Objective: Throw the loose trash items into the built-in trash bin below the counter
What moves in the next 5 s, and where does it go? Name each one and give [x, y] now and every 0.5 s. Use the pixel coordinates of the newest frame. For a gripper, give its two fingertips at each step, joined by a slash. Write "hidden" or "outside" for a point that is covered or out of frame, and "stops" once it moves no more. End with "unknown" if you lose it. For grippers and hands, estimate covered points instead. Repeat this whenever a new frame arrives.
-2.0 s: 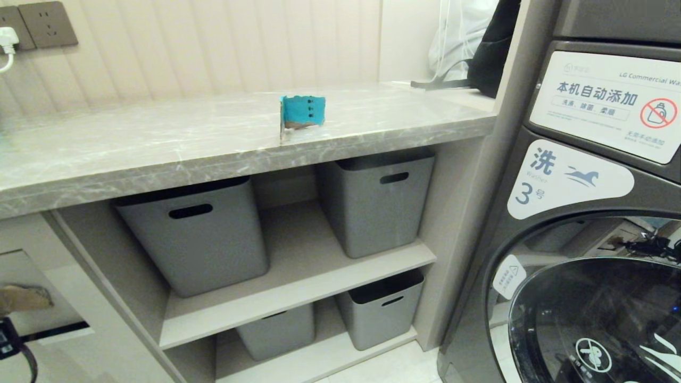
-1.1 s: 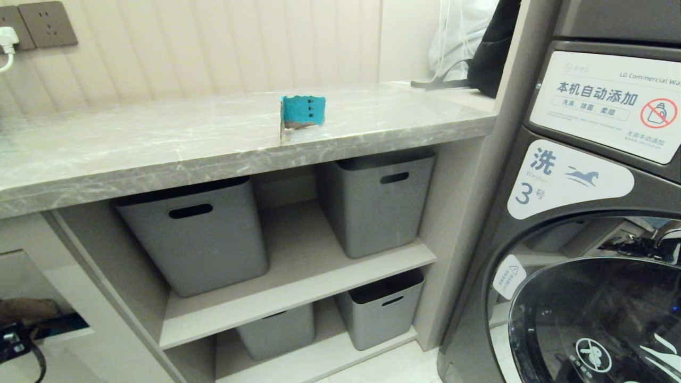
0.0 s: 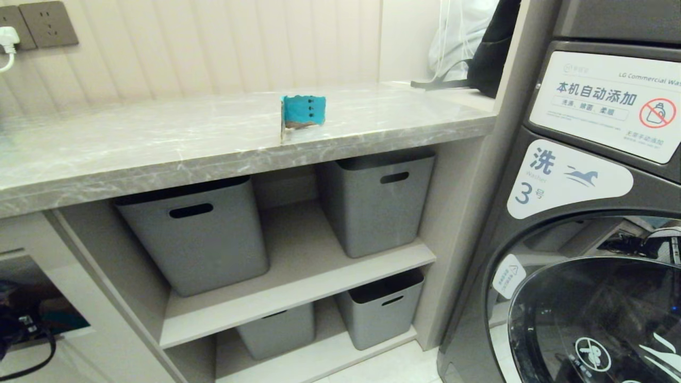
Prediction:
trash bin flap with blue label: [15, 271] [15, 271] [18, 282] [21, 291] [23, 299] stops
robot's left gripper: [20, 307]/[22, 307] [17, 304]/[29, 301] outside/[45, 303] outside/[42, 312] outside/[28, 307] outside/[1, 294] [87, 260]/[89, 260] [69, 349]/[72, 350] outside outside outside

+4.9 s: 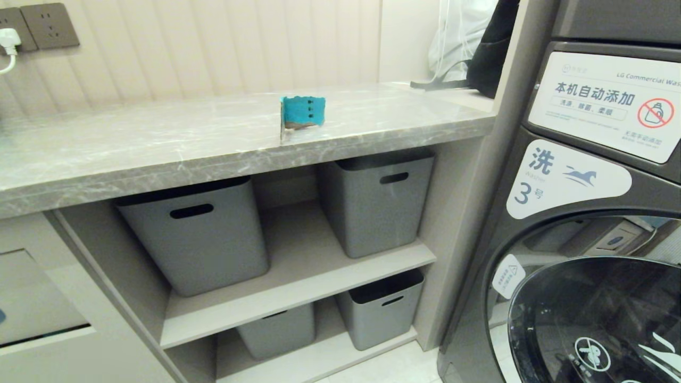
teal torn cardboard piece: [301, 114] [301, 114] [301, 114] [301, 114] [301, 114] [299, 111] [293, 98] [285, 82] [285, 82] [285, 82] [290, 107]
trash bin flap with blue label: [23, 299] [23, 299] [23, 299] [23, 299] [23, 299] [22, 300] [18, 303] [13, 311] [13, 311] [13, 311] [17, 320]

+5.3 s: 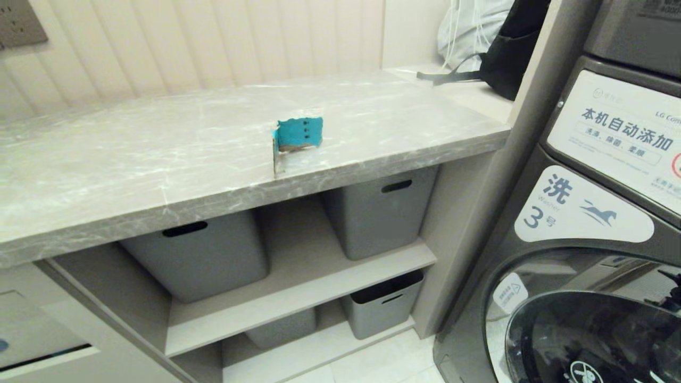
teal torn cardboard piece: [296, 138] [302, 179] [305, 201] stops
trash bin flap with blue label: [23, 332] [32, 357] [40, 367] stops
robot's left gripper: outside outside outside outside outside [103, 172]/[119, 219] [168, 222]/[202, 266] [228, 223]/[265, 272] [263, 197]/[306, 232] [273, 194]/[316, 224] [283, 189]/[324, 215]

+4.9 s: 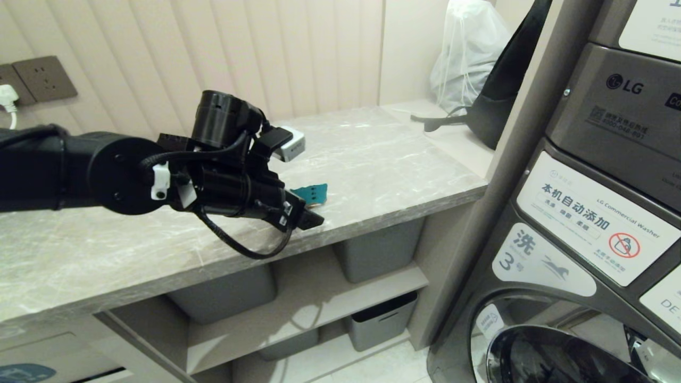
teal torn cardboard piece: [305, 201] [306, 195] [313, 197] [236, 174] [127, 246] [34, 361] hidden hidden hidden hidden hidden
trash bin flap with blue label: [40, 367] [40, 367] [40, 367] [40, 367] [40, 367] [40, 367] [40, 367] [40, 367] [40, 367] [35, 357] [27, 341]
robot's left gripper: [282, 190]/[324, 217] [289, 195]/[311, 208] [299, 197]/[301, 198] [258, 165]/[260, 166] [99, 224]/[102, 225] [26, 367]/[30, 369] outside stops

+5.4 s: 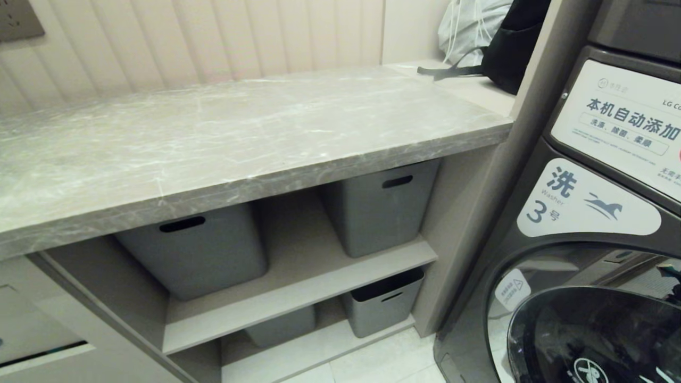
teal torn cardboard piece: hidden hidden hidden hidden hidden hidden [22, 280] [67, 315] [92, 294] [115, 276] [136, 264]
trash bin flap with blue label: [20, 328] [20, 328] [24, 319] [45, 295] [112, 259] [165, 230] stops
robot's left gripper: outside outside outside outside outside outside outside [56, 338]/[60, 336] [80, 316]/[84, 315] [104, 289]/[108, 288] [126, 274]/[129, 273]

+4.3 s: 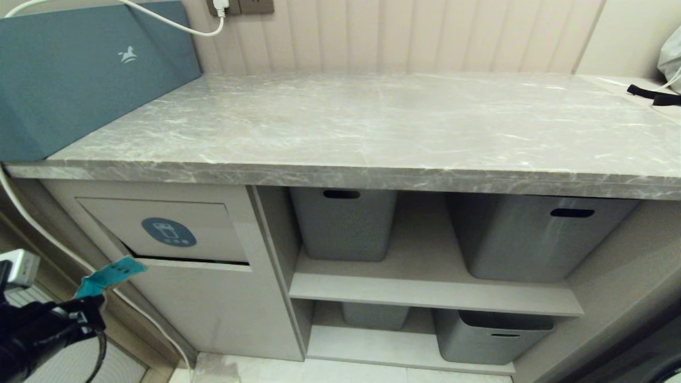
teal torn cardboard piece: [107, 280] [129, 269] [151, 254] [171, 240] [189, 235] [199, 235] [199, 242] [196, 246] stops
trash bin flap with blue label: [165, 230] [165, 230] [165, 228] [166, 225] [167, 218] stops
robot's left gripper: [96, 296]/[99, 295] [120, 281]/[123, 281] [141, 259]/[143, 259] [164, 244]/[166, 244] [184, 226]/[186, 226] [178, 227]/[197, 229] [168, 228]/[203, 231] [154, 231]/[197, 235] [147, 239]/[175, 240] [153, 242]/[154, 242] [155, 243]/[157, 243]

